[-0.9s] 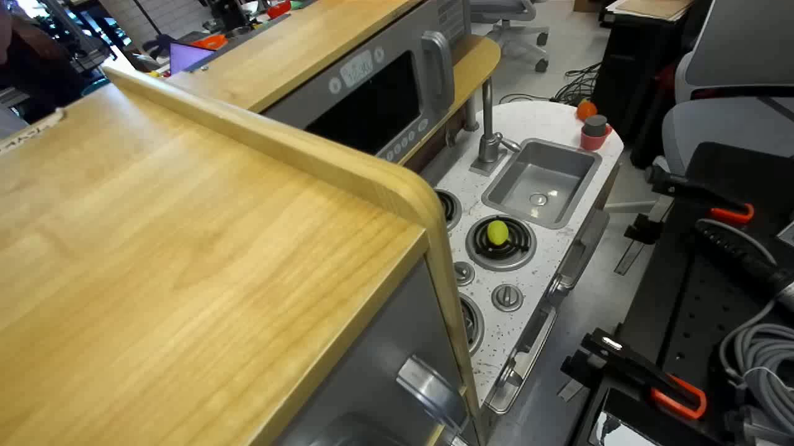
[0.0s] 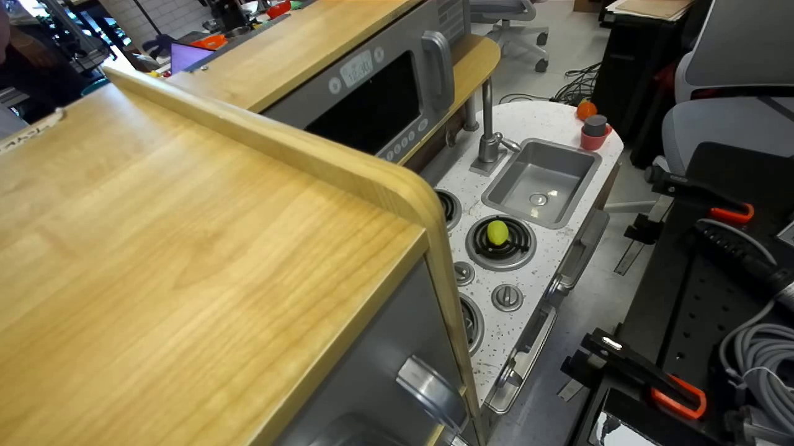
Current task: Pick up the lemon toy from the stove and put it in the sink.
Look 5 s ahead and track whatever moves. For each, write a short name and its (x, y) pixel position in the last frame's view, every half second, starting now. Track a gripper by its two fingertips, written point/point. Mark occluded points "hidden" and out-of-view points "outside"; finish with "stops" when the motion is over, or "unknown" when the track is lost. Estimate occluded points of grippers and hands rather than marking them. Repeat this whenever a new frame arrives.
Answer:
gripper: outside outside outside outside outside/(739, 41) (638, 86)/(614, 131) (577, 154)/(555, 191) (542, 193)/(521, 225) (520, 213)/(498, 243) (513, 223)/(490, 254) (510, 230)/(495, 251)

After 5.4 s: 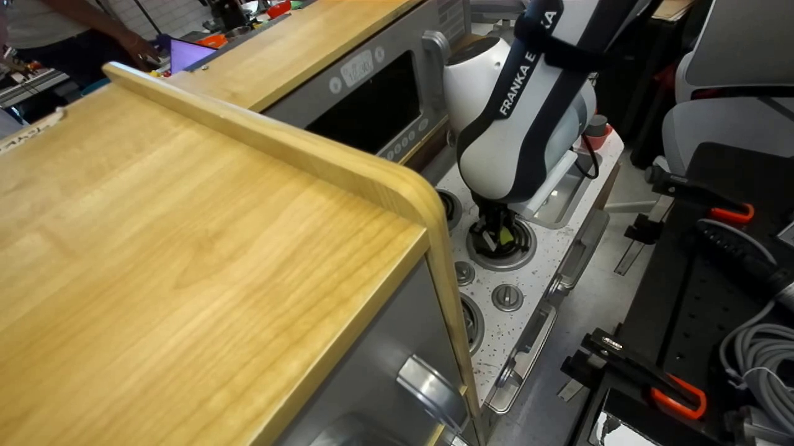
yellow-green lemon toy: (501, 235) (530, 208) (564, 171) (585, 144) (580, 153) (566, 168) (557, 183) (554, 189) stops
gripper: (509, 234)/(499, 248) (536, 208)/(527, 221) (571, 168)/(559, 181) (595, 144)/(581, 155) (588, 155)/(574, 165) (573, 169)/(561, 179) (567, 184)/(555, 194) (563, 188)/(549, 200) (564, 177)/(540, 200) (587, 161)/(563, 187) (620, 148)/(598, 179)

